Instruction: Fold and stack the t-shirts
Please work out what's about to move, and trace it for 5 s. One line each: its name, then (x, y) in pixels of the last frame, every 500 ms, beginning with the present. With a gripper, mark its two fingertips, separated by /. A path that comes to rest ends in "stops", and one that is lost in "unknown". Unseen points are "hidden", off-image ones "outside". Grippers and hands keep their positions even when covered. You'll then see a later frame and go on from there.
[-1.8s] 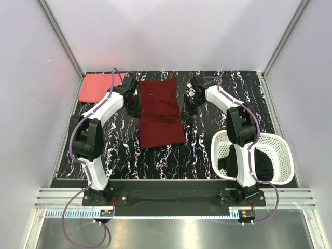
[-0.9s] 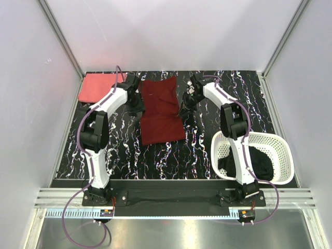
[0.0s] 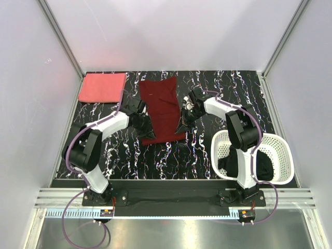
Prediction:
dark red t-shirt: (161, 112) (164, 113) (164, 113) (167, 116) (168, 117) (168, 117) (168, 117) (168, 117) (167, 120) (166, 133) (168, 138)
left gripper: (145, 140)/(156, 138) (143, 142)/(153, 141) (142, 144)/(151, 142) (142, 151)/(148, 150) (137, 151)/(148, 150) (139, 150)/(151, 146) (141, 151)/(153, 144) (143, 150)/(151, 146) (144, 153)/(148, 150) (142, 167)/(146, 165) (143, 166)/(146, 164)
right gripper: (175, 133)/(186, 131) (183, 139)/(191, 139) (179, 129)/(187, 128) (182, 140)/(190, 139) (185, 142)/(195, 143) (184, 145)/(196, 148) (184, 146)/(196, 150) (185, 146)/(193, 149) (185, 148)/(189, 150) (187, 161)/(191, 163) (189, 164)/(192, 166)

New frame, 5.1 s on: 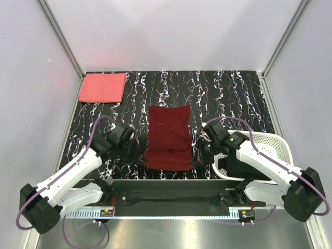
dark red t-shirt: (169, 139) (167, 123) (168, 120) (168, 123) (168, 136) (168, 142) (168, 142) (167, 129) (166, 116) (164, 102) (164, 97)
left gripper: (144, 164)/(146, 162) (148, 107)/(150, 106) (152, 102)/(154, 101) (147, 117)/(150, 115) (143, 165)/(146, 163) (142, 175)/(145, 174) (143, 168)/(147, 167) (147, 136)/(152, 135) (147, 116)/(151, 114) (147, 95)/(150, 93) (144, 88)/(149, 83)
right gripper: (189, 164)/(192, 166) (186, 114)/(189, 116) (186, 105)/(189, 107) (188, 120)/(191, 121) (190, 159)/(193, 161) (190, 169)/(193, 171) (189, 167)/(192, 168) (185, 143)/(189, 144) (183, 119)/(187, 121) (182, 96)/(185, 98) (180, 84)/(185, 89)

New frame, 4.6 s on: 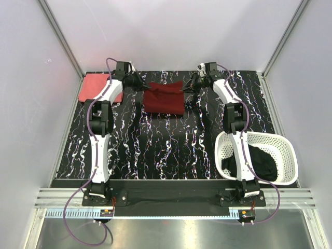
dark red t-shirt: (164, 98) (164, 97) (164, 95) (164, 96) (164, 96) (166, 115) (170, 143) stops
left gripper: (147, 90)/(150, 88) (143, 88)/(149, 82) (140, 89)/(149, 80) (141, 99)/(151, 93) (142, 109)/(153, 106) (143, 129)/(152, 126) (144, 156)/(155, 153) (145, 141)/(152, 140) (146, 133)/(152, 133) (147, 130)/(156, 130) (148, 130)/(157, 131)
right gripper: (181, 90)/(184, 92) (180, 82)/(186, 88) (179, 78)/(187, 87) (178, 89)/(188, 96) (177, 100)/(188, 105) (182, 121)/(190, 123) (187, 142)/(197, 143) (186, 129)/(195, 130) (184, 124)/(193, 125) (183, 124)/(192, 125) (183, 128)/(193, 129)

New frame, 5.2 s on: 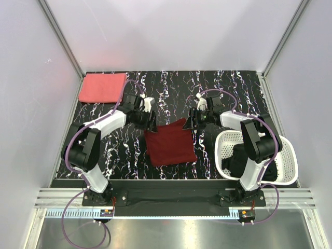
dark red t-shirt: (170, 143) (170, 143) (170, 143) (169, 142) (165, 134) (164, 128) stops
left gripper: (148, 131)/(157, 132) (147, 133)/(155, 135) (146, 132)/(152, 131) (145, 133)/(149, 132) (142, 125)/(145, 123) (139, 119)/(143, 117) (133, 111)/(143, 108) (138, 117)/(148, 115) (142, 121)/(152, 121) (143, 121)/(154, 120) (146, 137)/(156, 136)
right gripper: (183, 128)/(193, 129) (183, 126)/(193, 126) (184, 122)/(190, 123) (183, 119)/(187, 120) (178, 112)/(182, 114) (173, 102)/(180, 105) (179, 103)/(188, 106) (164, 127)/(174, 127) (155, 151)/(165, 148) (162, 137)/(173, 135) (170, 137)/(181, 135)

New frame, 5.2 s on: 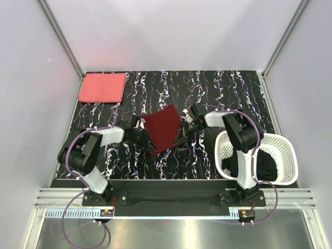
left gripper: (148, 151)/(157, 150) (144, 137)/(154, 135) (140, 124)/(150, 122) (138, 120)/(148, 117) (138, 115)/(148, 110) (136, 119)/(146, 115) (137, 138)/(147, 134) (131, 144)/(142, 138) (104, 142)/(114, 131) (96, 151)/(106, 138) (96, 153)/(107, 135)
right gripper: (174, 144)/(183, 143) (173, 126)/(184, 126) (170, 111)/(180, 113) (172, 99)/(183, 102) (174, 103)/(184, 105) (174, 109)/(183, 111) (178, 128)/(187, 129) (179, 134)/(186, 133) (156, 132)/(164, 128) (144, 156)/(151, 150) (144, 165)/(153, 162)

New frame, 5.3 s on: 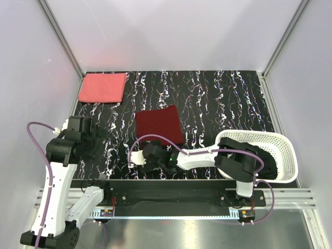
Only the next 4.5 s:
dark red t-shirt: (159, 127) (159, 127) (160, 127) (160, 127) (160, 128) (160, 128) (159, 127) (158, 126) (157, 125) (151, 129)
left gripper: (96, 154)/(108, 134) (98, 151)/(111, 130) (101, 147)/(114, 127) (106, 145)/(119, 124) (121, 146)/(132, 124) (124, 141)/(135, 122) (127, 135)/(137, 117) (130, 130)/(140, 113) (131, 120)/(137, 113) (134, 116)/(137, 114)
right gripper: (144, 171)/(154, 169) (144, 165)/(153, 164) (144, 159)/(152, 160) (144, 154)/(151, 155) (145, 150)/(150, 151) (146, 145)/(150, 147) (147, 141)/(152, 143) (148, 137)/(153, 139) (148, 136)/(154, 139) (149, 131)/(163, 145)

